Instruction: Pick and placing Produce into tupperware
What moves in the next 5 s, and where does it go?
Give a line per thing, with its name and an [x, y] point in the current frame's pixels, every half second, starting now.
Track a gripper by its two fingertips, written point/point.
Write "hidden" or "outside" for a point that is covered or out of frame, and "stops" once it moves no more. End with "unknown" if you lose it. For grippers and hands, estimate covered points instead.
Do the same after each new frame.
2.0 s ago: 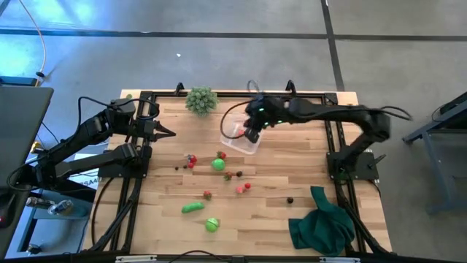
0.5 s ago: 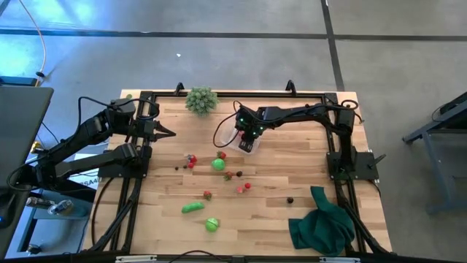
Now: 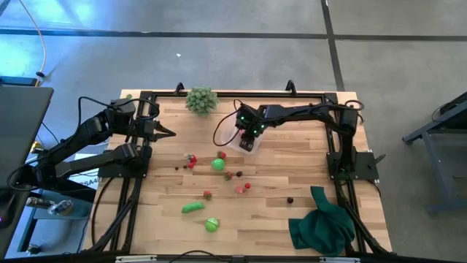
robot's right gripper: [242, 142]/[244, 137] [266, 128]/[269, 123] [303, 171]/[304, 165] [303, 196]/[304, 190] [295, 203]/[295, 197] [292, 203]/[292, 195] [290, 206]/[290, 197] [289, 203]/[290, 196] [288, 202]/[289, 197] [287, 201]/[288, 196] [268, 191]/[270, 186]

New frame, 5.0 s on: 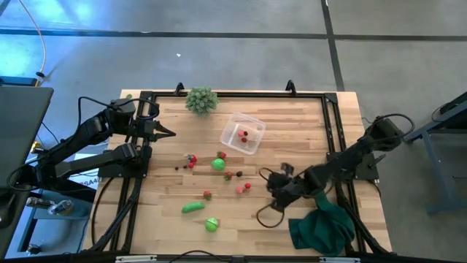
robot's right gripper: [268, 191]/[270, 186] [246, 137]/[249, 132] [241, 130]/[243, 126] [241, 130]/[243, 126] [241, 132]/[243, 128] [239, 132]/[242, 127] [239, 127]/[242, 122] [248, 141]/[249, 133] [247, 184]/[248, 177] [247, 189]/[248, 182] [247, 189]/[248, 182]

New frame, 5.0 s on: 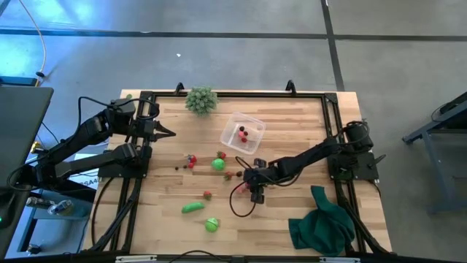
robot's right gripper: [247, 189]/[248, 182] [247, 189]/[248, 182] [247, 188]/[248, 183] [241, 186]/[242, 182] [229, 140]/[231, 135] [251, 124]/[253, 120] [248, 137]/[250, 134] [251, 133]/[253, 130] [248, 133]/[251, 130] stops

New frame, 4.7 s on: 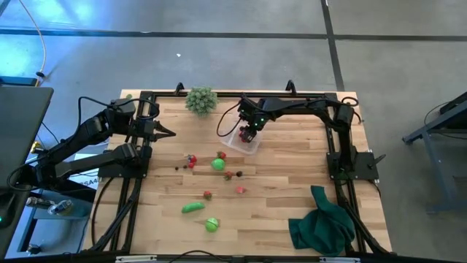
robot's right gripper: [248, 135]/[251, 130] [244, 129]/[248, 124] [240, 122]/[243, 115] [254, 169]/[256, 161] [249, 188]/[248, 180] [244, 193]/[241, 185] [241, 192]/[239, 184] [242, 195]/[239, 188] stops

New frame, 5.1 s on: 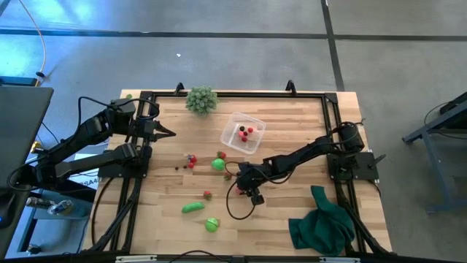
pink strawberry: [239, 191] [239, 190] hidden hidden hidden hidden hidden hidden hidden hidden [253, 136]
robot's right gripper: [240, 195]/[238, 189] [239, 194]/[237, 189] [228, 193]/[226, 187] [217, 158]/[216, 151] [240, 131]/[241, 125] [249, 138]/[251, 133] [249, 141]/[251, 137] [250, 140]/[251, 136] [248, 141]/[250, 134] [247, 132]/[250, 126] [270, 125]/[271, 120]

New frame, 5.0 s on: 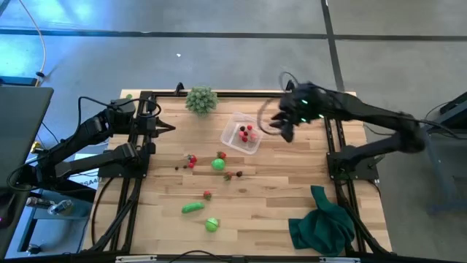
robot's left gripper: [176, 129]/[176, 129] [176, 129]/[176, 129] [176, 129]/[176, 129] [176, 129]/[176, 129] [176, 128]/[176, 129] [178, 116]/[179, 116] [177, 114]/[177, 114] [212, 144]/[212, 144] [228, 170]/[228, 170] [236, 172]/[234, 178] [239, 170]/[237, 179]
robot's right gripper: [270, 125]/[271, 120] [286, 150]/[286, 144] [282, 144]/[282, 139] stops

